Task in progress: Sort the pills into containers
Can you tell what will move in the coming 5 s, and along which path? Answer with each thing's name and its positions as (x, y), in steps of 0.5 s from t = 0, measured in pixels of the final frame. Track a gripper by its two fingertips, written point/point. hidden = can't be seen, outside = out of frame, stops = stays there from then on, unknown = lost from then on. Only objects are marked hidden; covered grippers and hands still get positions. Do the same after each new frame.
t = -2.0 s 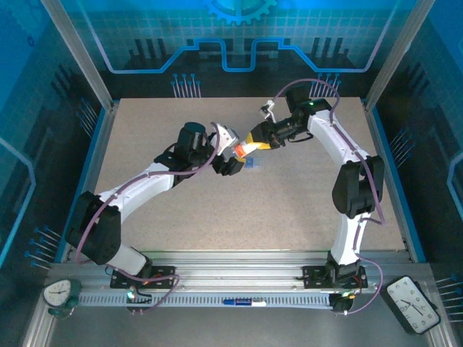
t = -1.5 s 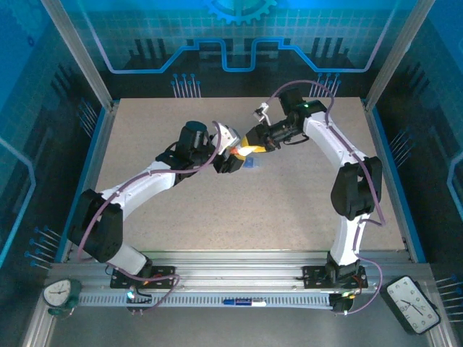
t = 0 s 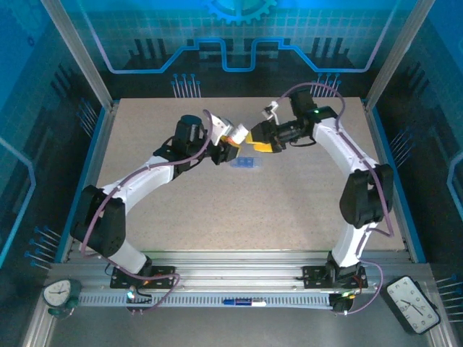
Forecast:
white pill bottle with orange label: (236, 136) (233, 128) (235, 125) (235, 127) (236, 128) (236, 128) (237, 128) (238, 127) (238, 128) (239, 126) (240, 123)
white bottle cap: (243, 129) (240, 120) (242, 118) (242, 119) (243, 120) (243, 121) (244, 120) (245, 120) (246, 120) (246, 119) (247, 116)
robot's left gripper: (232, 141)/(239, 148) (230, 132)/(237, 139) (232, 131)/(239, 137) (231, 133)/(238, 139) (232, 133)/(239, 139) (232, 133)/(239, 139) (235, 134)/(241, 139) (234, 132)/(241, 139) (233, 132)/(240, 139) (234, 132)/(241, 139) (236, 129)/(243, 135)
robot's right gripper: (246, 141)/(254, 148) (260, 121)/(269, 131) (249, 111)/(259, 122) (243, 108)/(254, 118) (239, 113)/(249, 122) (238, 118)/(244, 122) (239, 117)/(245, 120) (250, 106)/(259, 117) (240, 111)/(249, 121) (239, 118)/(244, 122) (242, 107)/(248, 114)

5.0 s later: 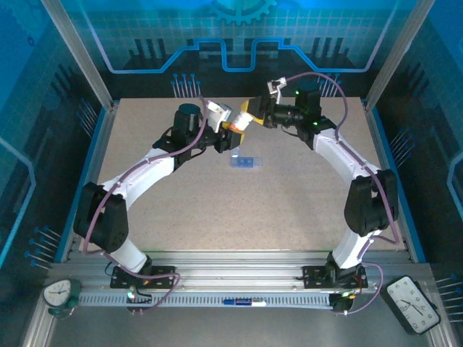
robot's right gripper: (242, 108)/(247, 114) (251, 101)/(260, 111) (241, 109)/(250, 118) (243, 114)/(248, 118) (253, 114)/(261, 120) (252, 104)/(261, 112) (243, 110)/(251, 118) (246, 114)/(250, 118) (248, 112)/(256, 114) (254, 104)/(265, 115) (241, 108)/(249, 117)

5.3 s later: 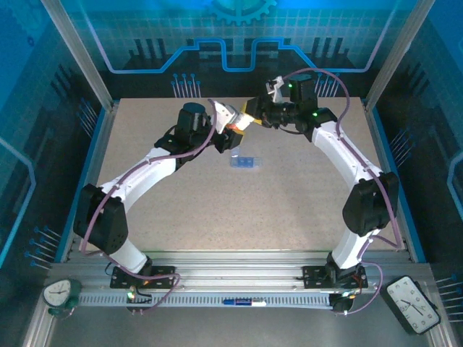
white bottle cap: (249, 116) (247, 111) (247, 113) (249, 116) (250, 116) (251, 116) (253, 115) (256, 113) (259, 110) (263, 107) (265, 108)
robot's right gripper: (242, 111)/(247, 115) (244, 110)/(249, 113) (252, 101)/(260, 111) (241, 107)/(250, 118) (244, 113)/(248, 119) (250, 115)/(252, 118) (256, 109)/(263, 113) (248, 101)/(257, 111) (245, 112)/(251, 117) (250, 111)/(255, 114) (265, 113)/(270, 115)

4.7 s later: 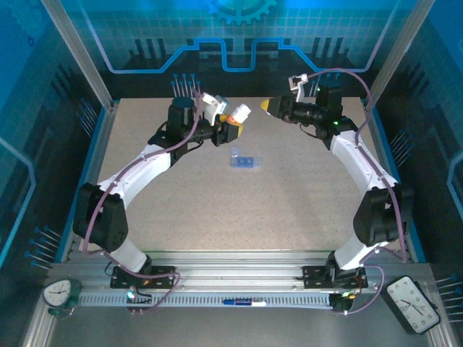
white pill bottle with orange label: (238, 115) (236, 117) (233, 120) (229, 119) (229, 121) (227, 127) (225, 137) (226, 145) stops
white bottle cap: (265, 106) hidden hidden (288, 177) (288, 180) stops
robot's left gripper: (235, 122)/(241, 128) (234, 122)/(240, 128) (230, 126)/(237, 131) (225, 125)/(232, 130) (224, 129)/(233, 133) (222, 135)/(231, 139) (220, 146)/(228, 150) (221, 156)/(229, 159) stops
robot's right gripper: (262, 106)/(266, 108) (271, 130)/(277, 132) (282, 158)/(290, 159) (283, 174)/(292, 174) (281, 179)/(295, 179) (275, 174)/(291, 175) (258, 147)/(272, 149) (255, 149)/(268, 151) (255, 156)/(267, 156) (255, 159)/(267, 158) (254, 160)/(267, 159)

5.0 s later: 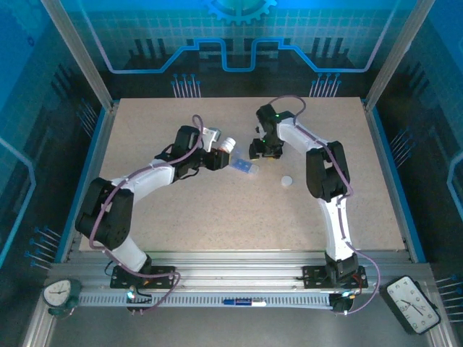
white pill bottle with orange label: (225, 147) (226, 152) (226, 157) stops
robot's left gripper: (221, 156)/(229, 158) (222, 161)/(229, 163) (220, 167)/(228, 169) (221, 167)/(229, 169) (222, 166)/(229, 168) (219, 168)/(227, 170) (221, 167)/(229, 170) (220, 169)/(228, 172) (220, 165)/(228, 169) stops
robot's right gripper: (254, 159)/(267, 159) (253, 156)/(266, 157) (250, 162)/(263, 162) (250, 163)/(262, 162) (249, 167)/(262, 167) stops

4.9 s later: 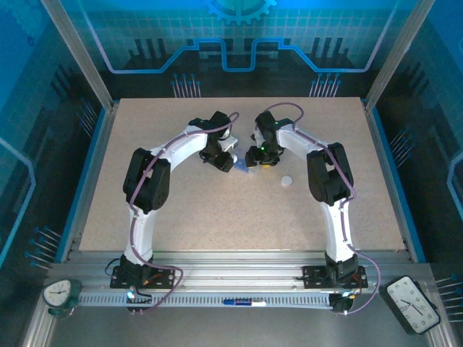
white pill bottle with orange label: (228, 157) (228, 157) (229, 158) (227, 160) (228, 148) (230, 134) (231, 120) (231, 104) (233, 97) (235, 100) (236, 104)
white bottle cap: (287, 181) (287, 181) (287, 181) (287, 181) (287, 181) (287, 181) (287, 181) (287, 181) (287, 181) (285, 170) (282, 149)
robot's left gripper: (219, 165)/(226, 170) (218, 165)/(226, 170) (219, 166)/(226, 171) (218, 168)/(226, 173) (217, 166)/(225, 168) (224, 150)/(232, 153) (228, 123)/(235, 127) (230, 105)/(237, 111) (232, 101)/(239, 109) stops
robot's right gripper: (249, 167)/(261, 166) (249, 167)/(261, 166) (249, 167)/(261, 166) (249, 167)/(261, 166) (249, 167)/(261, 166) (247, 160)/(262, 160) (257, 146)/(272, 148) (270, 167)/(287, 168) (277, 177)/(294, 177) (278, 183)/(293, 182) (282, 183)/(290, 183)

